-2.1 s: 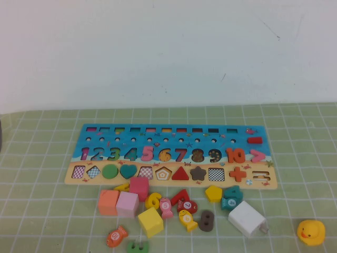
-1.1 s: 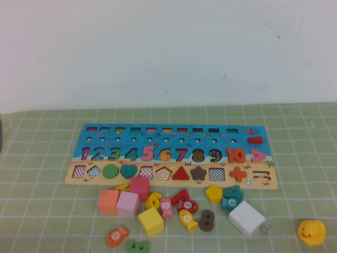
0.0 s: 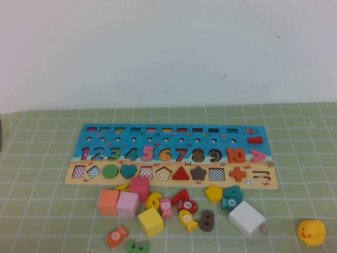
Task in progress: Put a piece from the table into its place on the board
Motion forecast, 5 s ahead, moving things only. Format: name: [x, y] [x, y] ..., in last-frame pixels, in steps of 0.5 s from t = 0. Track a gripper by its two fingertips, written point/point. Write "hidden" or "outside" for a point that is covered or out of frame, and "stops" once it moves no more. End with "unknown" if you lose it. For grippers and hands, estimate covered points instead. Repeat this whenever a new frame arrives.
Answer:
red cube: [140, 188] [140, 188] [140, 188] hidden [140, 188] [139, 189] [138, 189] [135, 192] [134, 192] [128, 189] [129, 189]
robot's left gripper: outside outside [58, 199]/[58, 199] [132, 203]/[132, 203] [176, 195]/[176, 195] [158, 195]/[158, 195] [151, 191]/[151, 191] [145, 195]/[145, 195] [147, 196]/[162, 206] [139, 195]/[154, 206] [142, 197]/[155, 209]

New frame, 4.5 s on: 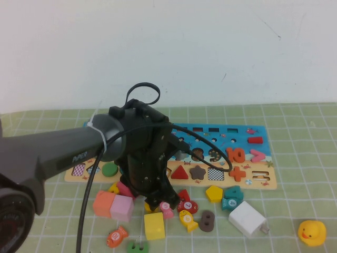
yellow number 6: [152, 204] [152, 204] [152, 204] [152, 204] hidden hidden hidden [157, 202] [157, 200] [157, 198] [153, 200]
robot's left gripper: [139, 195]/[154, 206] [142, 197]/[155, 209] [146, 204]/[146, 204] [144, 194]/[153, 203] [148, 194]/[160, 210] [146, 199]/[158, 215] [140, 205]/[150, 222] [146, 210]/[147, 211] [149, 197]/[152, 199] [151, 189]/[169, 197] [150, 189]/[165, 196]

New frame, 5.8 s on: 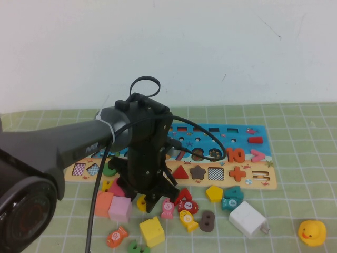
yellow number 6: [144, 203] [149, 190] [154, 177] [161, 162] [166, 154] [165, 156] [165, 156] [165, 156] stops
robot's left gripper: [133, 199]/[148, 207] [131, 203]/[146, 212] [138, 197]/[149, 203] [163, 151]/[175, 153] [159, 154]/[170, 156] [159, 160]/[170, 162] [161, 157]/[172, 158] [159, 157]/[171, 159] [154, 157]/[174, 160] [150, 146]/[170, 150] [156, 148]/[173, 151]

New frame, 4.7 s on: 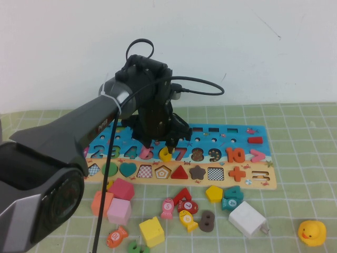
robot's left gripper: [150, 146]/[169, 150] [158, 149]/[174, 151] [183, 150]/[184, 150] [176, 154]/[176, 154] [178, 149]/[178, 149] [167, 143]/[167, 143] [148, 143]/[155, 145] [155, 141]/[171, 149] [156, 145]/[172, 153] [159, 147]/[173, 153] [159, 155]/[174, 160]

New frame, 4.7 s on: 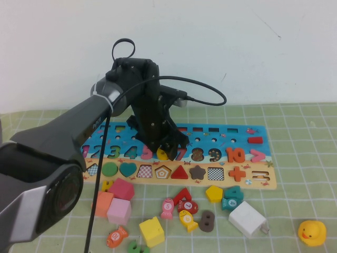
robot's left gripper: [158, 151]/[172, 157] [159, 153]/[174, 159] [159, 148]/[170, 152] [162, 146]/[173, 150] [164, 137]/[175, 141] [161, 108]/[162, 108] [160, 117]/[160, 117] [90, 169]/[90, 169] [22, 225]/[22, 225] outside outside

